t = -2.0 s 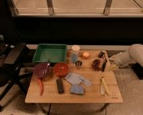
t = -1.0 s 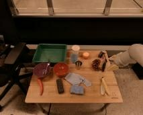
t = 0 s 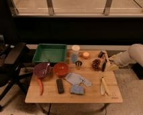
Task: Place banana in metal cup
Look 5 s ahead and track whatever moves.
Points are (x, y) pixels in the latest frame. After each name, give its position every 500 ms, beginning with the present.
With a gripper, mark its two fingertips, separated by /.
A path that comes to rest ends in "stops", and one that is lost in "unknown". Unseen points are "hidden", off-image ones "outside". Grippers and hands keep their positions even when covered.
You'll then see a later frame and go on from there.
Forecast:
yellow peeled banana: (104, 87) (104, 87) (104, 87) (104, 87) (104, 87) (105, 87) (106, 90) (107, 90) (107, 89) (106, 82) (104, 74)
robot's right gripper: (108, 70)/(110, 59) (105, 71)/(108, 61) (102, 73)/(109, 66) (102, 74)/(110, 68) (103, 78)/(111, 72) (103, 82)/(111, 78) (102, 86)/(110, 82) (103, 85)/(108, 83) (105, 83)/(106, 83) (105, 77)/(106, 76) (103, 69)/(104, 68)

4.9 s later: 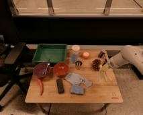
yellow peeled banana: (104, 74) (104, 74) (99, 67) (95, 61) (88, 59) (81, 57) (76, 56) (76, 56) (76, 57) (76, 58) (77, 58)
robot's right gripper: (103, 69)/(104, 68) (103, 69)/(104, 68) (98, 61)/(98, 60) (94, 55)/(94, 54) (92, 54)/(92, 54) (81, 51)/(82, 51) (78, 51)/(79, 51) (78, 52)/(78, 51) (77, 53)/(78, 53) (78, 53)/(78, 53) (79, 53)/(79, 53)

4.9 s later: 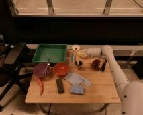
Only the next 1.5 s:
yellow peeled banana: (77, 58) (78, 59) (78, 60) (78, 61)
robot's right gripper: (78, 53)/(79, 53) (80, 55)/(81, 54) (81, 57)/(83, 55) (80, 61)/(84, 55)

